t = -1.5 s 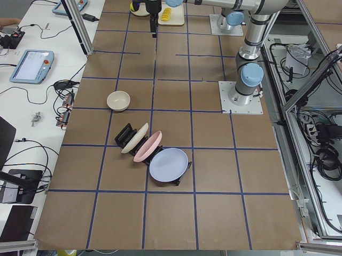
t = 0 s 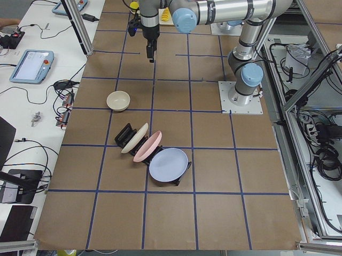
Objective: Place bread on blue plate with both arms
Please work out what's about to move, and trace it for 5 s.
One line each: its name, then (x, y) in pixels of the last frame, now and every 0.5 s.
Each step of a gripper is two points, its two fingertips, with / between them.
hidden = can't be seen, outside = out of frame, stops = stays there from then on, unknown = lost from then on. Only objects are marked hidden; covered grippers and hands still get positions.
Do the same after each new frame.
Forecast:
blue plate: (169, 165) (169, 165) (169, 165) (169, 165) (169, 165) (169, 165) (169, 165) (170, 164) (170, 164) (171, 141) (171, 109)
yellow ridged bread: (166, 14) (166, 14) (166, 14) (166, 14) (166, 14) (166, 14) (166, 14) (165, 14) (165, 14) (164, 11) (163, 6)
left gripper: (152, 62)/(152, 59) (161, 108)/(162, 105) (171, 154)/(172, 150) (175, 186)/(177, 182) (170, 191)/(172, 186) (165, 195)/(167, 190) (162, 197)/(164, 191) (163, 196)/(165, 190) (163, 194)/(166, 189) (163, 166)/(165, 161) (162, 128)/(163, 123)
right gripper: outside outside outside (171, 7)/(173, 5) (168, 5)/(169, 4) (164, 4)/(166, 4) (161, 5)/(165, 5) (162, 7)/(167, 9) (162, 10)/(168, 13) (161, 7)/(168, 11) (161, 4)/(166, 7)

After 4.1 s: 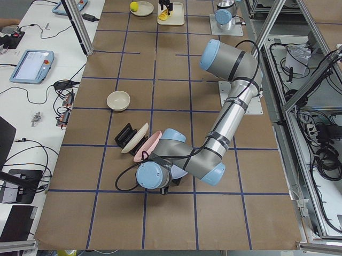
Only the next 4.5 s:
blue plate: (170, 164) (171, 132) (171, 101) (168, 74) (159, 57) (155, 52) (155, 52) (155, 52) stops
yellow ridged bread: (165, 14) (164, 9) (163, 5) (162, 2) hidden hidden hidden (151, 48) stops
left gripper: (164, 194)/(166, 188) (163, 156)/(164, 151) (162, 118)/(163, 113) (159, 86)/(160, 82) (153, 66)/(153, 63) (151, 59)/(151, 56) (151, 57)/(151, 55) (151, 57)/(151, 54) (153, 55)/(153, 52) (156, 53)/(156, 50)
right gripper: (162, 10)/(169, 14) (161, 7)/(167, 10) (161, 3)/(165, 6) (160, 1)/(164, 3) outside outside outside outside outside outside

